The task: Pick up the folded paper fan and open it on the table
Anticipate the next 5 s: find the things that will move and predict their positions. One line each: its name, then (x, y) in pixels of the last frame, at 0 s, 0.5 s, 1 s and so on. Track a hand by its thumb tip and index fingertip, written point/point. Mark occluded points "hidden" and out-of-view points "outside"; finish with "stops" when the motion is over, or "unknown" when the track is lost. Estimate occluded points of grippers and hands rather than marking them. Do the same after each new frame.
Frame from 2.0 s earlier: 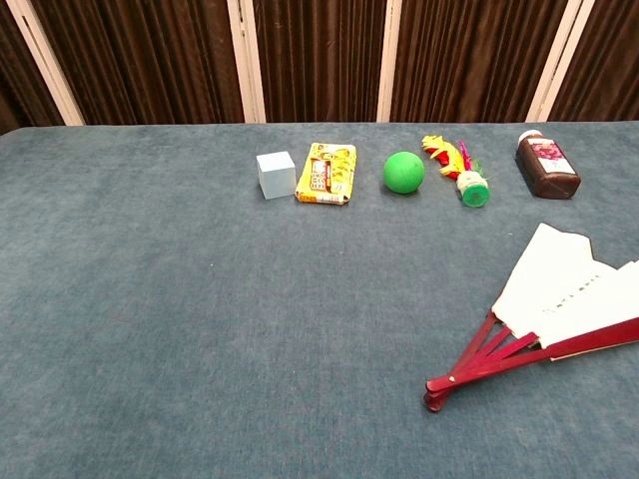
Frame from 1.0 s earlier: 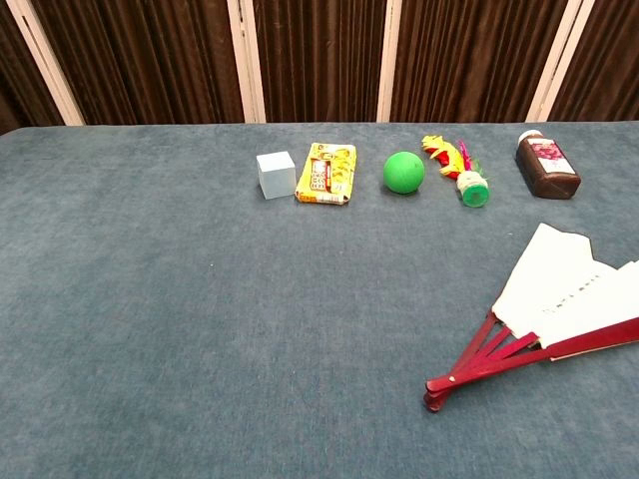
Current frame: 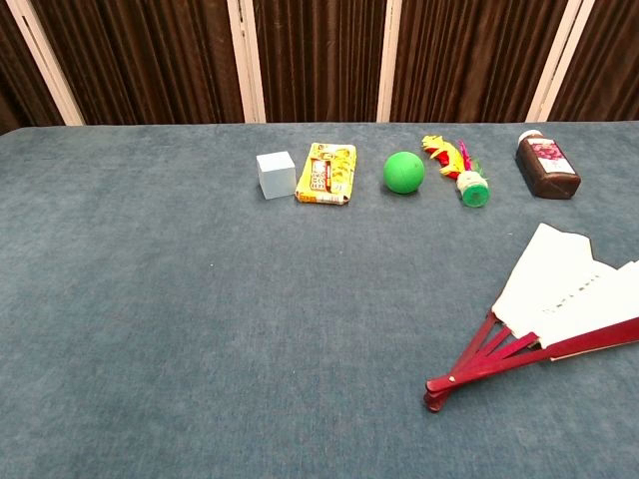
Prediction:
paper folding fan with red ribs: (552, 307) (552, 307) (552, 307) (552, 307) (552, 307) (552, 307) (554, 306) (555, 300) (554, 278) (550, 214) (506, 130)
right robot hand: outside outside (637, 351)/(628, 306) (634, 360)/(611, 316) (610, 363)/(595, 322) (591, 358)/(582, 326) (584, 352)/(584, 331) (589, 335)/(591, 313) (599, 280)/(604, 261) (586, 198)/(600, 179) (520, 95)/(536, 71)

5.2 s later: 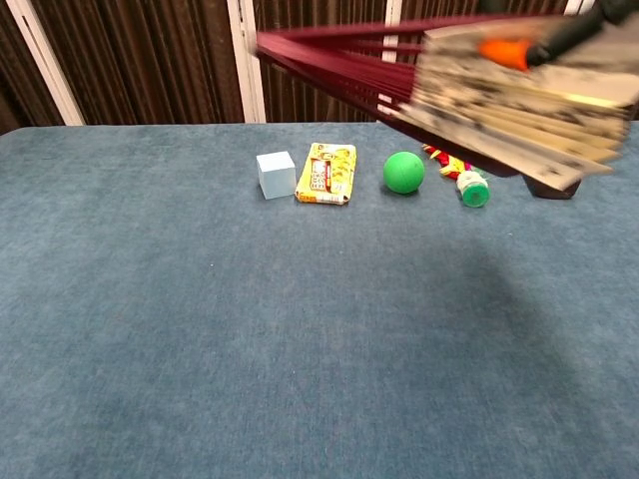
paper folding fan with red ribs: (477, 92) (305, 78) (204, 116) (171, 121) (168, 115) (179, 111) (183, 113) (189, 109) (190, 109) (199, 109) (210, 108)
left robot hand: outside outside outside (38, 252)/(55, 135) (81, 261)/(107, 153) (120, 243)/(153, 164) (131, 217)/(160, 161) (147, 271)/(192, 176) (160, 257)/(200, 170) (179, 234)/(202, 173) (201, 214)/(205, 180)
right robot hand: (480, 48)/(494, 22) (292, 9)/(315, 0) (144, 54)/(172, 22) (75, 52)/(107, 19) (63, 37)/(96, 5) (84, 30)/(115, 1) (90, 39)/(121, 6) (106, 33)/(136, 2) (110, 32)/(140, 0) (128, 26)/(158, 0) (150, 18)/(180, 0)

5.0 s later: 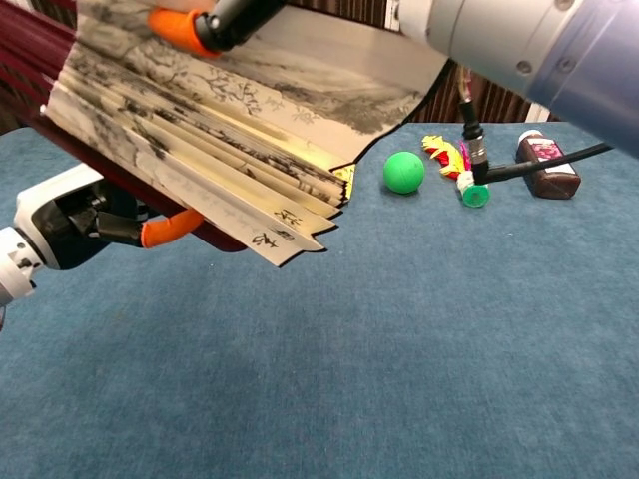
paper folding fan with red ribs: (210, 108) (245, 90) (261, 63) (278, 54) (295, 54) (318, 74) (343, 133) (388, 169) (438, 177) (447, 155) (397, 118)
left robot hand: (201, 214)/(205, 180) (160, 177)/(152, 145) (108, 127)/(100, 94) (68, 81)/(52, 39) (65, 81)/(57, 45) (96, 93)/(93, 66) (119, 137)/(136, 85) (116, 170)/(158, 68) (96, 171)/(138, 65) (65, 216)/(107, 106) (54, 256)/(95, 149)
right robot hand: (150, 18)/(180, 0) (262, 0)/(285, 0) outside outside (472, 5)/(487, 1) (503, 46)/(520, 27) (508, 126)/(522, 96) (534, 149)/(534, 94) (581, 127)/(567, 76) (594, 60)/(582, 14) outside

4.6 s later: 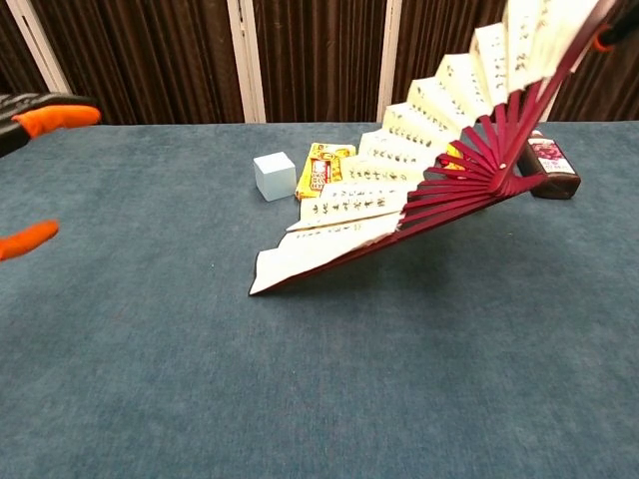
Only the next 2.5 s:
paper folding fan with red ribs: (447, 150) (384, 110) (384, 115) (418, 212) (424, 232) (424, 232)
left robot hand: (57, 227)/(99, 116) (53, 263)/(94, 158) (61, 276)/(105, 175) (36, 252)/(74, 146) outside outside

